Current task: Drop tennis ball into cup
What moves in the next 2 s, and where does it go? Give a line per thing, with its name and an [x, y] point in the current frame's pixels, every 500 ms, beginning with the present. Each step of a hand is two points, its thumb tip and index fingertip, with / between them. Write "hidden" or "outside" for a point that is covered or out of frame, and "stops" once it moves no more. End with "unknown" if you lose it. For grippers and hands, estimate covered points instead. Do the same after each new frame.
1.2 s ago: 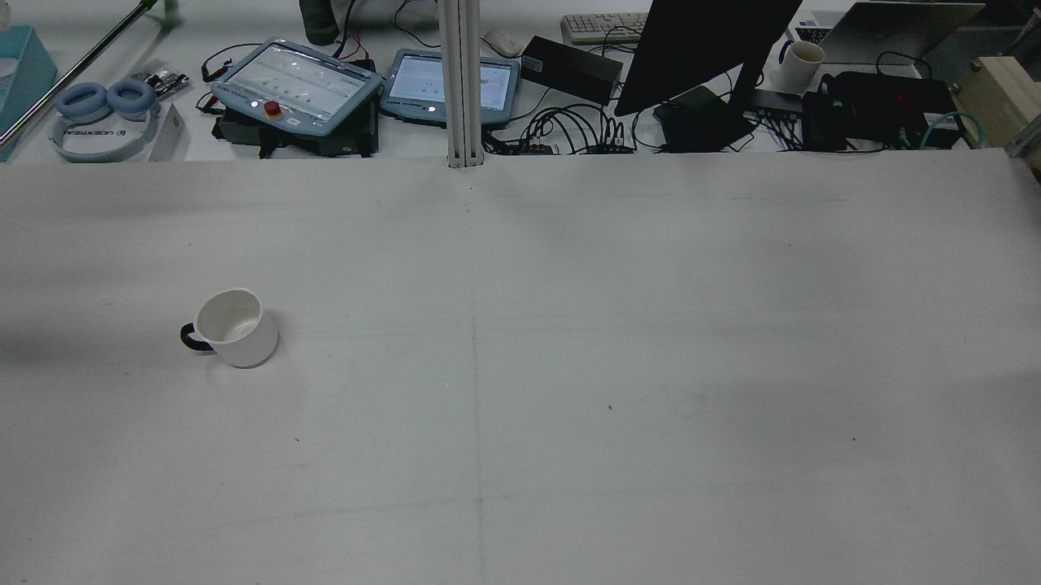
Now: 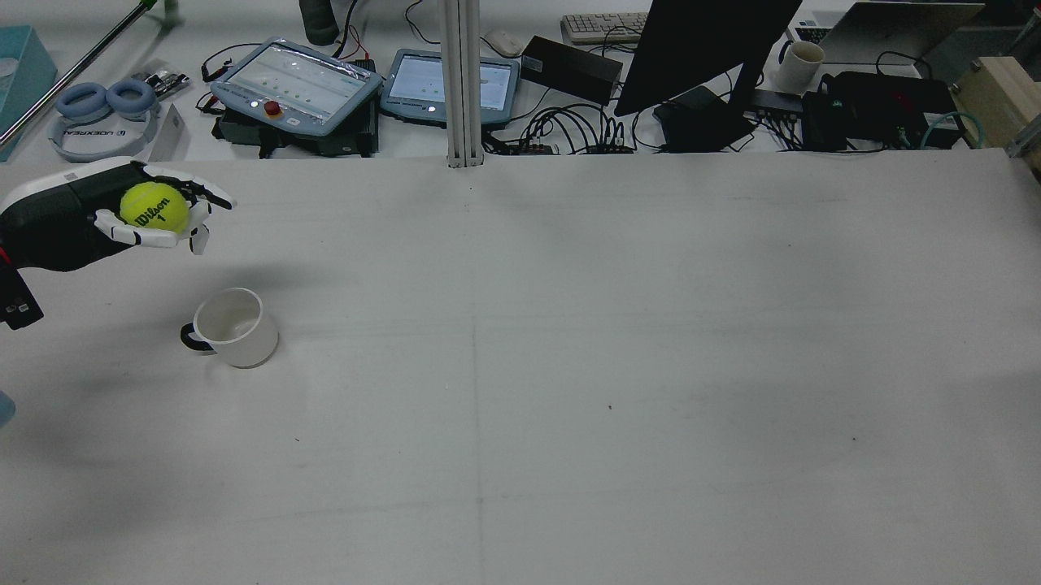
yellow tennis ball: [154, 211] [174, 232] [236, 327] stops
black and white robot hand: [177, 240]/[233, 206] [200, 257]/[255, 224] [200, 268]/[249, 184] [185, 244]/[233, 154] outside

